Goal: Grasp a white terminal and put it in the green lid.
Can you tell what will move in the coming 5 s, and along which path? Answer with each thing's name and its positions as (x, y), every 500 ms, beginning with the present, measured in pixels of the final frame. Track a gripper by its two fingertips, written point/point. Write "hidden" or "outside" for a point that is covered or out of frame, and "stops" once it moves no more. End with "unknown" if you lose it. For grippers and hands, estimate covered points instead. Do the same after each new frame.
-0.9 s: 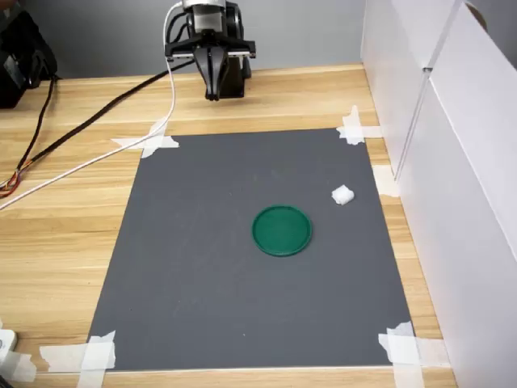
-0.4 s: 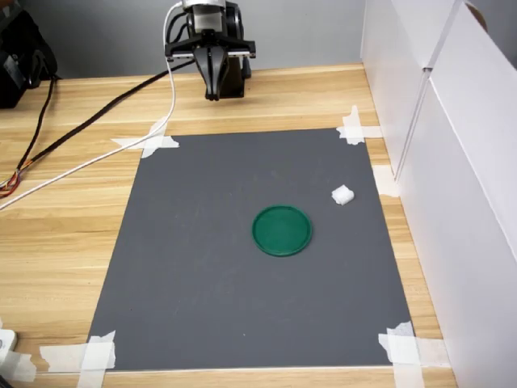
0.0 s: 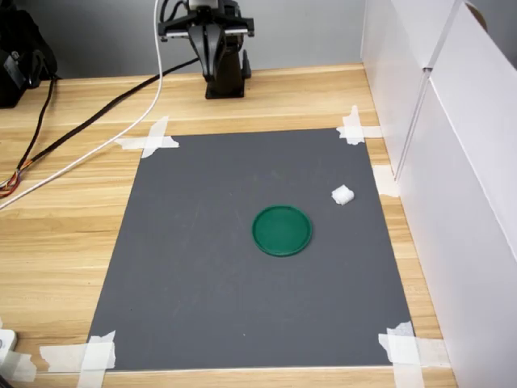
black robot gripper: (208, 80)/(212, 80) (208, 71)/(212, 70) (244, 83)/(248, 81) (302, 102)/(304, 98) (336, 129)/(337, 124) (338, 156)/(340, 148) (334, 182)/(337, 171) (330, 199)/(337, 177) (331, 212)/(338, 184) (335, 209)/(341, 189) (335, 205)/(340, 188)

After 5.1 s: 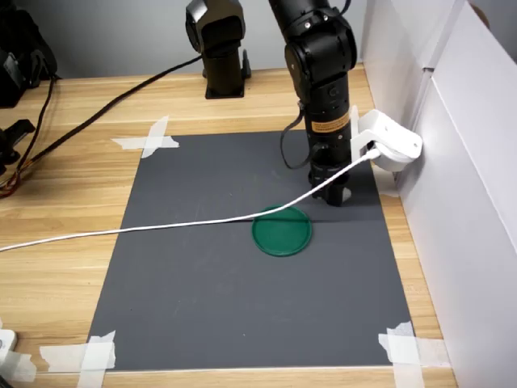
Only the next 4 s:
white terminal: (341, 192) (306, 193) (271, 194) (273, 208) (269, 223) stops
black robot gripper: (334, 205)/(340, 188) (298, 204)/(308, 188) (262, 204)/(276, 188) (264, 217)/(277, 201) (258, 226)/(275, 202) (250, 207)/(270, 192) outside outside (195, 69)/(200, 69)

